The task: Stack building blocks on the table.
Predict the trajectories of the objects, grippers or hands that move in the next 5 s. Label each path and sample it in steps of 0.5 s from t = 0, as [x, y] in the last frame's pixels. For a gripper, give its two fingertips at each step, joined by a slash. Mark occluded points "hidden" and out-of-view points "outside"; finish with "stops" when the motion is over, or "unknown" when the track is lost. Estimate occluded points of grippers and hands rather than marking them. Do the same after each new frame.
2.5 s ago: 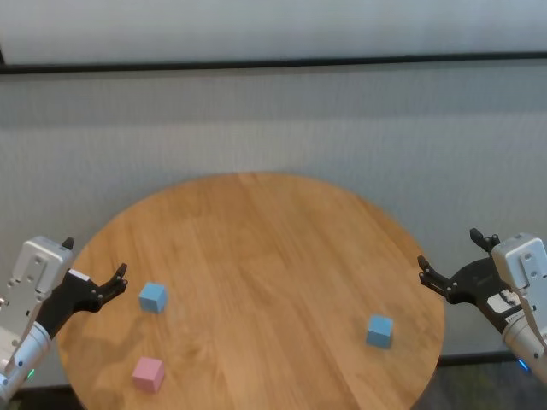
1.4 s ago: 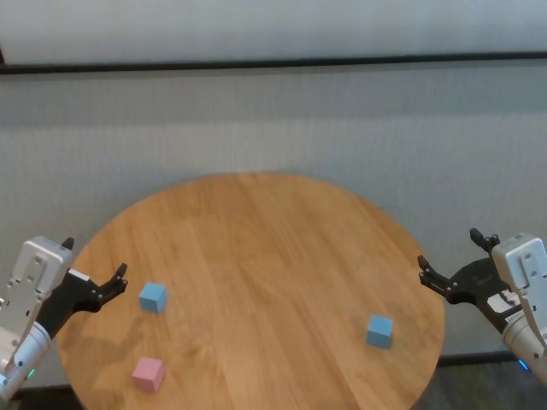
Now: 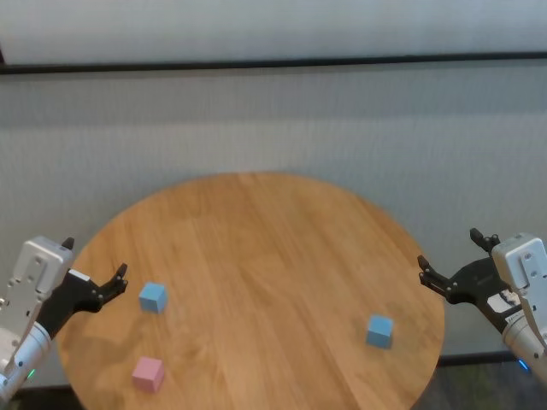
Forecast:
robot's left gripper: [78, 247]/[126, 271] [102, 287]/[144, 312] [114, 324]/[151, 353] [121, 340]/[157, 370] [127, 346]/[163, 375] [128, 350]/[165, 377] [128, 349]/[166, 374] [126, 347]/[166, 372] [124, 348]/[164, 371] [124, 348]/[163, 369] [129, 351]/[159, 367]

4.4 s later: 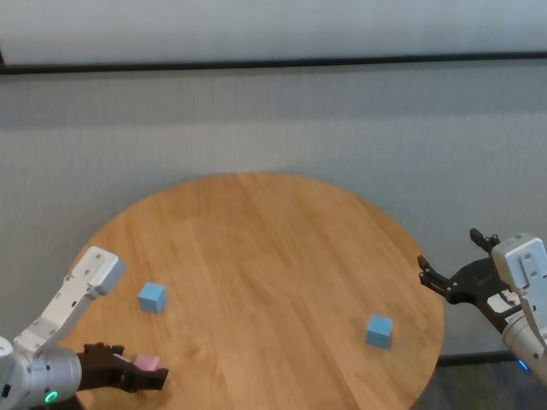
pink cube: [147, 372] [145, 369] [156, 360] [174, 346] [196, 339] [223, 343] [250, 348] [257, 351] stops
robot's left gripper: [123, 348]/[164, 369] [127, 350]/[160, 367] [134, 351]/[154, 362] [158, 335]/[173, 345] [211, 312]/[224, 326] [240, 320]/[252, 335] [254, 333]/[266, 348] [256, 332]/[270, 351] [249, 324]/[271, 355] [207, 286]/[239, 319] [123, 230]/[167, 252]

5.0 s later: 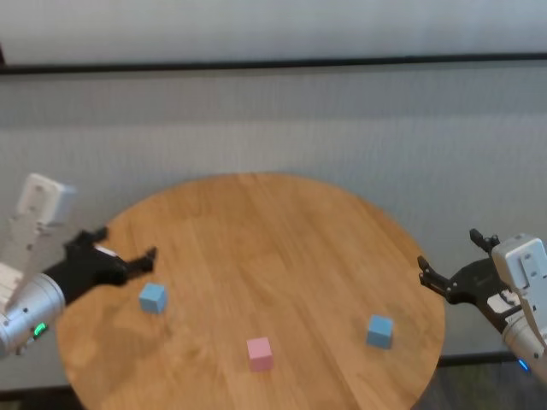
blue cube: [379, 331] [379, 331] [379, 331] [379, 331] [379, 331] [379, 331] [379, 331] [379, 331] [379, 331] [377, 330] [361, 307]
robot's left gripper: [123, 230]/[167, 252] [104, 221]/[150, 241] [108, 224]/[154, 244] stops
robot's right gripper: [421, 258]/[468, 234] [410, 270]/[456, 246] [390, 305]/[430, 279] [376, 329]/[412, 299] [367, 338]/[401, 307] [363, 343]/[396, 313] [363, 344]/[395, 314] [363, 342]/[394, 315] [367, 338]/[389, 318] [372, 333]/[386, 320] [360, 312]/[373, 300]

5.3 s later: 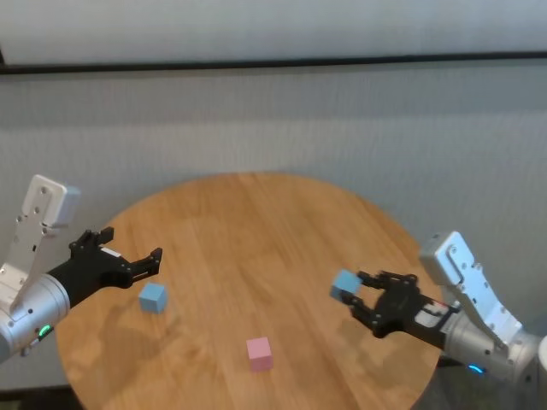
blue cube: [345, 286] [301, 303] [278, 329] [269, 339] [266, 340] [263, 341] stops
robot's right gripper: [339, 300]/[351, 287] [298, 315]/[309, 298] [276, 338]/[285, 321] [266, 346]/[276, 330] [263, 348]/[273, 332] [260, 348]/[270, 332] [258, 347]/[267, 331] [257, 348]/[267, 330] [254, 352]/[270, 325] [260, 323]/[286, 286] [325, 244]/[364, 216]

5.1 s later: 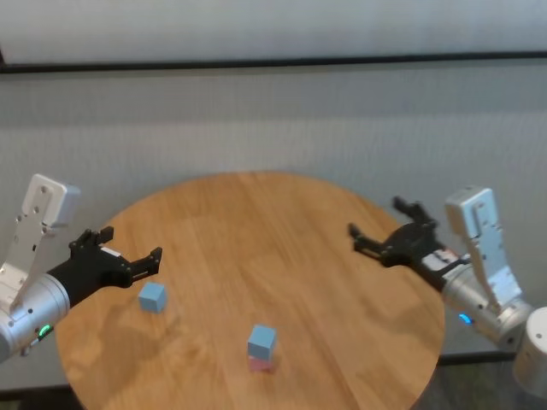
robot's left gripper: [111, 226]/[156, 246] [113, 233]/[157, 254] [109, 250]/[151, 268] [117, 260]/[158, 276] [132, 270]/[172, 287] [134, 274]/[173, 292] [138, 276]/[175, 295] [139, 277]/[177, 295] [138, 277]/[176, 295] [139, 277]/[175, 295] [144, 279]/[171, 292]
robot's right gripper: [340, 234]/[380, 209] [364, 224]/[406, 201] [358, 225]/[400, 202] [355, 226]/[397, 203] stops

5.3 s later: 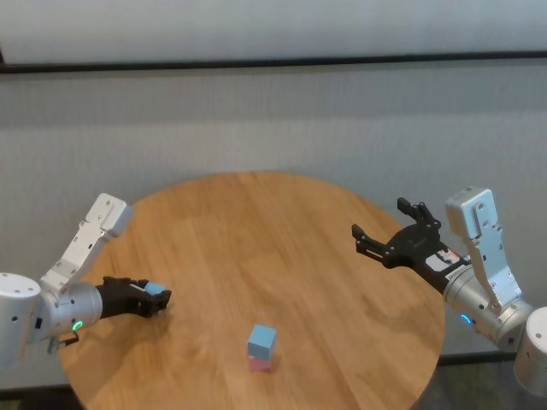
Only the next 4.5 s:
blue cube: [154, 298] [153, 298] [154, 291] [167, 282] [189, 287] [221, 310] [253, 333] [263, 335] [268, 332] [272, 329]
robot's left gripper: [148, 281]/[168, 291] [150, 280]/[165, 288] [151, 271]/[166, 280] [166, 262]/[181, 272] [196, 265]/[210, 278] [238, 289]/[250, 304] [265, 313]/[275, 330] [273, 311]/[282, 328] [276, 304]/[286, 322] [280, 308]/[289, 324]

